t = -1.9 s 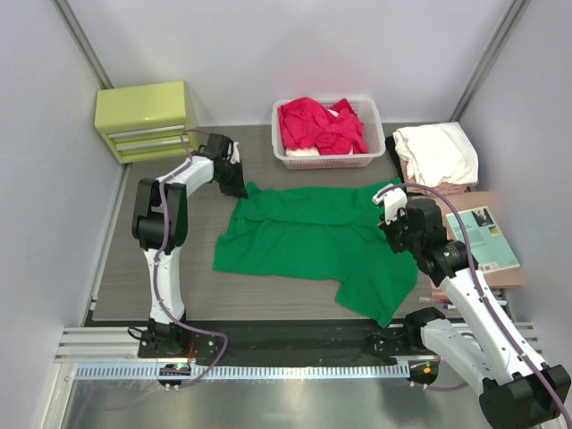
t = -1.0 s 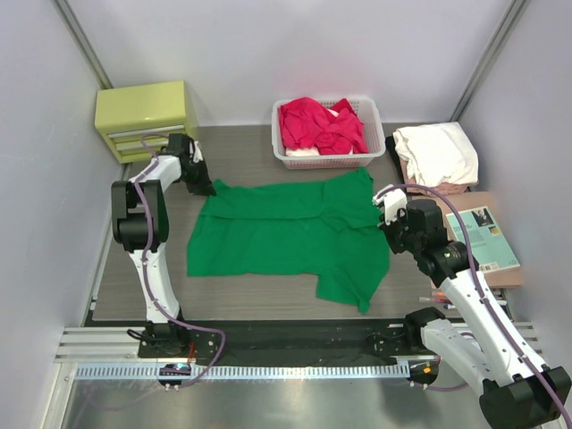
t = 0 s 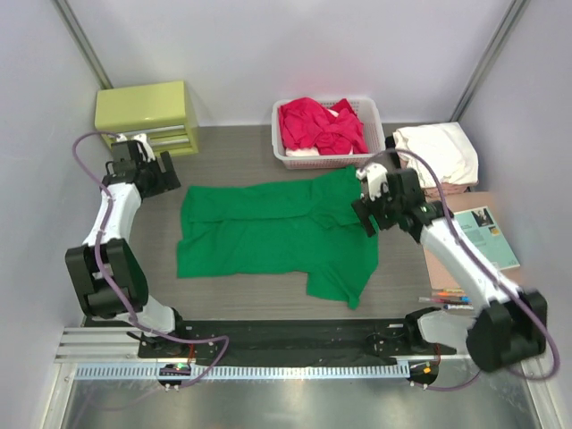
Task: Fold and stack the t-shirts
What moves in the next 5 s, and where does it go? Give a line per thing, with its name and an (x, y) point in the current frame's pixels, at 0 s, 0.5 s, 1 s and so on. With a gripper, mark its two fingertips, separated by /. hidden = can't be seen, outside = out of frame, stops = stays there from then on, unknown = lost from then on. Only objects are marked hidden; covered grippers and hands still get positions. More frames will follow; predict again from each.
green t-shirt: (286, 232) (286, 232) (287, 232) (292, 231) (299, 230) (299, 229) (309, 228) (319, 226) stops
robot's left gripper: (154, 191)/(180, 183) (197, 192)/(197, 192) (219, 203)/(219, 203) (216, 205)/(216, 205) (207, 204)/(207, 204) (203, 207)/(203, 207) (183, 208)/(183, 208) (182, 211)/(182, 211) (192, 210)/(192, 210) (233, 185)/(233, 185) (231, 191)/(232, 191)
robot's right gripper: (363, 225)/(387, 209) (329, 185)/(329, 185) (311, 207)/(311, 207) (330, 201)/(330, 201) (350, 203)/(350, 203) (360, 177)/(360, 177) (354, 195)/(354, 195) (375, 190)/(375, 190) (390, 190)/(390, 190) stops

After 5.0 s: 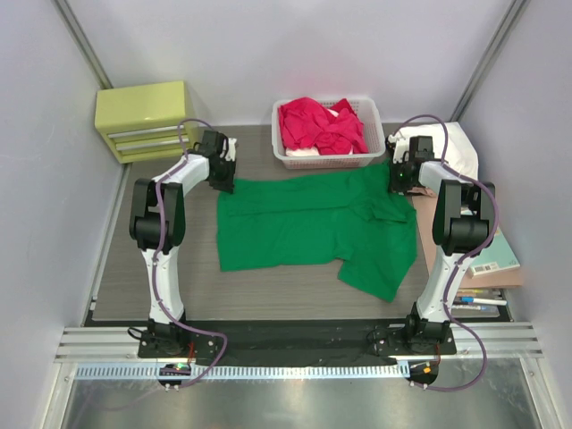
green t-shirt: (324, 225) (307, 225) (293, 227) stops
robot's left gripper: (232, 191)/(232, 191) (214, 190)/(214, 190) (196, 193)/(196, 193) (170, 170)/(170, 170) (171, 221)/(173, 221) (178, 237)/(203, 232) (175, 221)/(183, 220) (192, 213)/(193, 213) (201, 207)/(201, 207) (195, 199)/(195, 199) (199, 212)/(199, 212)
robot's right gripper: (389, 190)/(389, 190) (381, 192)/(381, 192) (366, 195)/(366, 195) (411, 154)/(411, 154) (430, 224)/(430, 224) (407, 252)/(428, 235) (400, 256)/(403, 252) (376, 226)/(376, 226) (358, 201)/(358, 201) (348, 164)/(348, 164) (359, 185)/(359, 185)

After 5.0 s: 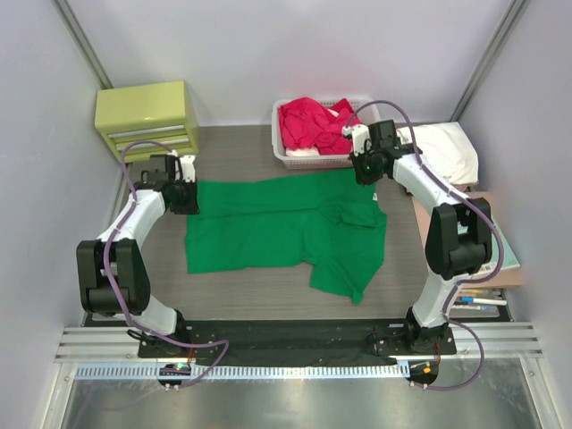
robot's left gripper: (199, 211)/(199, 211) (212, 231)/(212, 231) (218, 253)/(218, 253) (198, 233)/(198, 233) (192, 220)/(192, 220) (189, 217)/(189, 217) (189, 215)/(189, 215) (194, 221)/(195, 221) (203, 236)/(203, 236) (208, 240)/(208, 240) (200, 249)/(200, 249)
robot's right gripper: (358, 182)/(358, 182) (389, 236)/(389, 236) (390, 265)/(392, 261) (362, 290)/(364, 269) (360, 310)/(357, 290) (356, 313)/(353, 296) (353, 298)/(353, 298) (355, 270)/(355, 270) (362, 239)/(362, 239) stops

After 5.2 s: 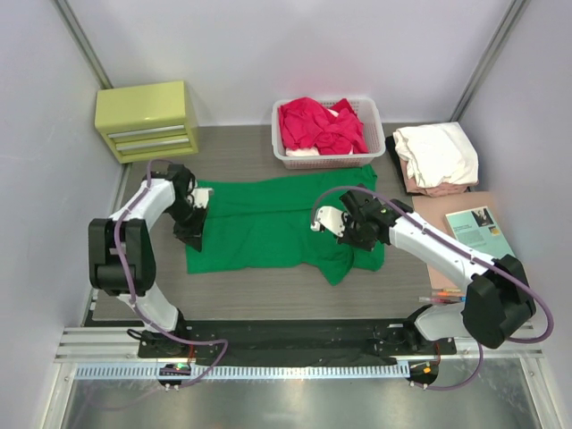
green t-shirt: (290, 223) (290, 223) (290, 223) (290, 223) (290, 223) (291, 223) (292, 223) (293, 220) (293, 218) (295, 212) (296, 209)
robot's left gripper: (201, 250)/(201, 250) (198, 253)/(198, 253) (185, 260)/(185, 259) (175, 266)/(197, 260) (186, 274)/(205, 265) (197, 267)/(198, 267) (209, 257)/(209, 257) (207, 246)/(207, 246) (204, 242)/(204, 242) (201, 234)/(202, 234) (197, 234)/(197, 234)
robot's right gripper: (359, 243)/(359, 243) (359, 242)/(359, 242) (358, 242)/(358, 242) (356, 244)/(356, 244) (354, 243)/(354, 243) (353, 244)/(354, 244) (359, 243)/(359, 242) (377, 241)/(377, 241) (382, 230)/(382, 230) (395, 217)/(395, 217) (394, 211)/(394, 210)

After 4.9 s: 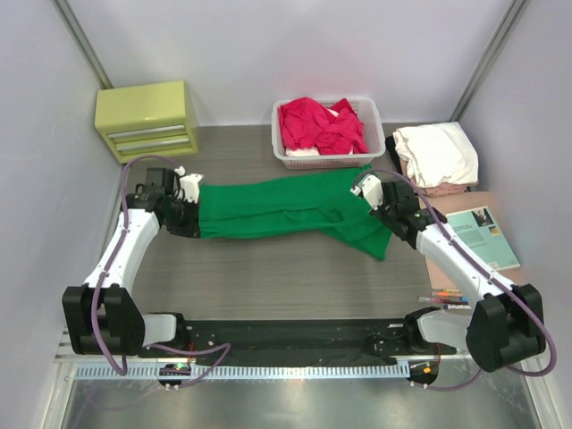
robot's left gripper: (199, 234)/(199, 234) (195, 231)/(195, 231) (197, 219)/(197, 219) (192, 215)/(202, 216) (176, 211)/(195, 213) (184, 203)/(184, 203) (183, 206)/(184, 206) (183, 206)/(183, 206) (183, 209)/(184, 209) (171, 208)/(191, 209) (170, 207)/(190, 208)
robot's right gripper: (397, 216)/(397, 216) (386, 196)/(386, 196) (379, 189)/(379, 189) (375, 188)/(385, 179) (382, 194)/(397, 183) (353, 207)/(360, 200) (336, 221)/(345, 209) (333, 203)/(338, 198) (335, 207)/(341, 199) (333, 213)/(336, 208) (336, 206)/(336, 206)

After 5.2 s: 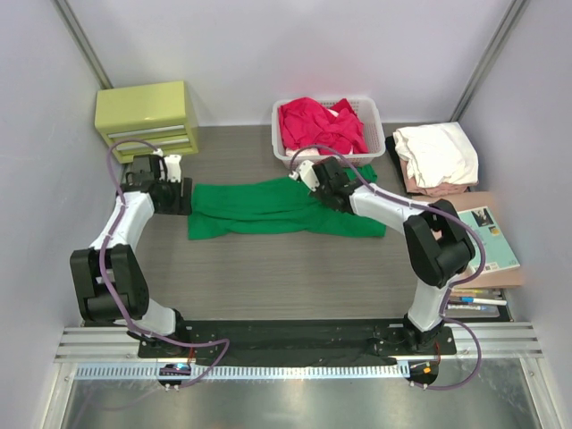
robot's left gripper: (170, 209)/(191, 211) (172, 217)/(192, 219) (173, 219)/(193, 220) (188, 199)/(189, 199) (195, 199)/(205, 200) (199, 209)/(204, 209) (196, 206)/(197, 206) (173, 205)/(193, 208) (160, 202)/(184, 206) (176, 198)/(203, 201) (199, 215)/(223, 219)
robot's right gripper: (334, 197)/(334, 196) (327, 198)/(338, 182) (340, 197)/(357, 180) (346, 218)/(361, 200) (347, 218)/(362, 201) (347, 218)/(362, 201) (347, 217)/(362, 200) (347, 218)/(362, 201) (347, 219)/(362, 203) (327, 215)/(338, 201) (286, 203)/(296, 188)

